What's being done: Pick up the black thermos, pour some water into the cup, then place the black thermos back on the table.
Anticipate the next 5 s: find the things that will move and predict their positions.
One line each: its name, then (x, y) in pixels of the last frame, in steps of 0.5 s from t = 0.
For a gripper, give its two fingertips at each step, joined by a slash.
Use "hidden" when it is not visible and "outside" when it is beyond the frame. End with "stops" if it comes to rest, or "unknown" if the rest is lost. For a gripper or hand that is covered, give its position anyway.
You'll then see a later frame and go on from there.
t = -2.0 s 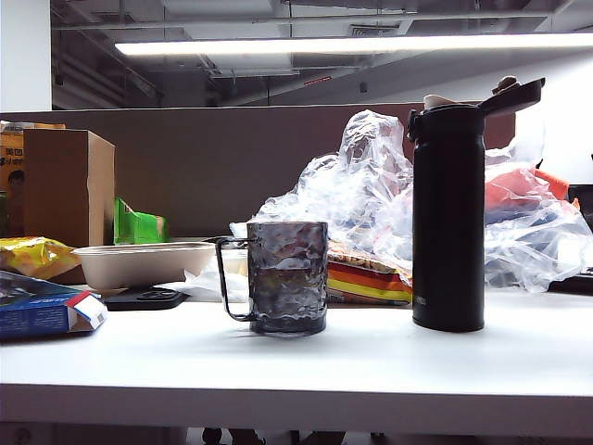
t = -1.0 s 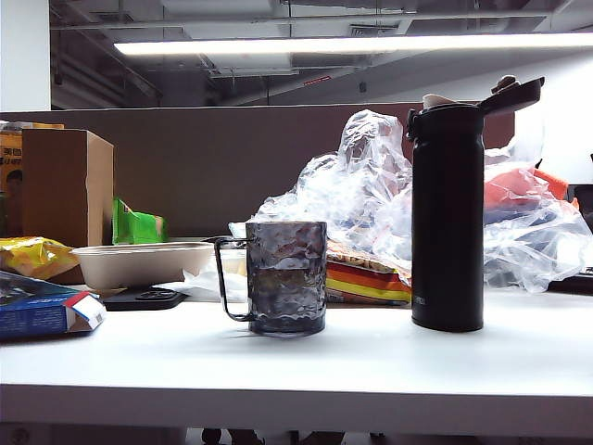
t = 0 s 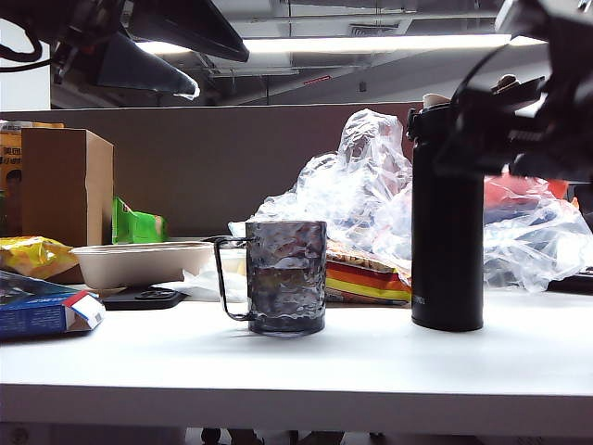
black thermos: (450, 210) (450, 210) (452, 210) (431, 149) (389, 164) (374, 157) (365, 136) (363, 135) (366, 142) (367, 137) (365, 136)
robot's left gripper: (197, 90)/(247, 59) (197, 93)/(248, 61) (196, 99)/(246, 69) (196, 101)/(247, 67) (207, 165)/(260, 139) (184, 192)/(235, 179) stops
robot's right gripper: (434, 173)/(512, 178) (406, 216)/(480, 220) (418, 214)/(472, 217) (388, 120)/(435, 111) (375, 191)/(388, 148) (370, 188)/(367, 137) (364, 180)/(362, 129) (366, 172)/(352, 119) (374, 176)/(355, 124) (372, 165)/(355, 113) (371, 160)/(355, 107)

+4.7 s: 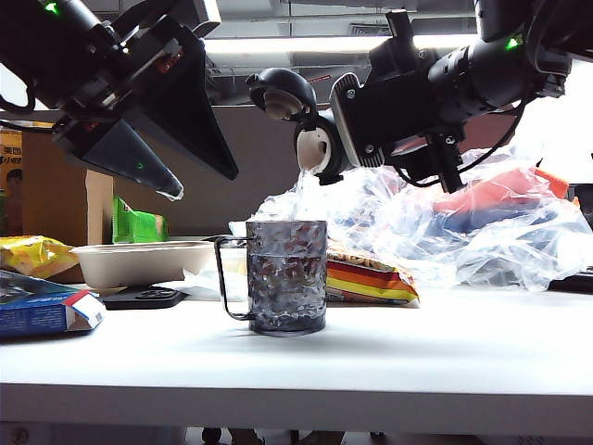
black thermos: (366, 133) (364, 140) (368, 148) (359, 132) (390, 139) (457, 185) (465, 210) (459, 210) stops
robot's left gripper: (182, 194)/(236, 178) (183, 194)/(236, 178) (183, 194)/(236, 178) (180, 195)/(235, 179) (180, 195)/(235, 179) (180, 195)/(235, 179) (180, 195)/(235, 179) (179, 191)/(234, 173) outside outside (30, 69)/(31, 66)
robot's right gripper: (372, 160)/(355, 107) (369, 171)/(359, 118) (348, 174)/(371, 138) (324, 160)/(358, 146) (362, 162)/(405, 162) (424, 196)/(478, 196) (430, 214)/(485, 218) (432, 201)/(506, 211) (483, 80)/(486, 82) outside outside

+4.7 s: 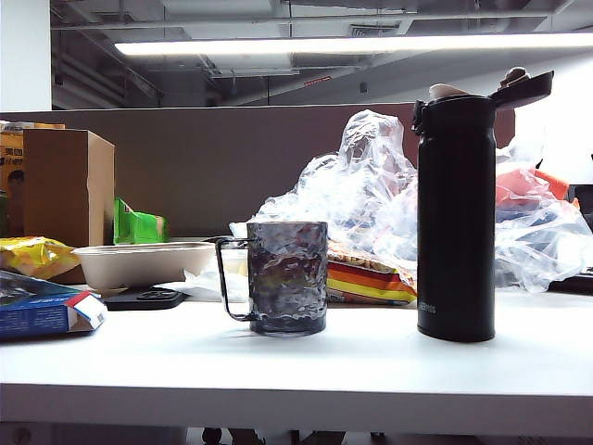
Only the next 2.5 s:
robot's left gripper: outside (51, 145)/(52, 143) (51, 173)/(52, 171) outside/(0, 149) outside outside

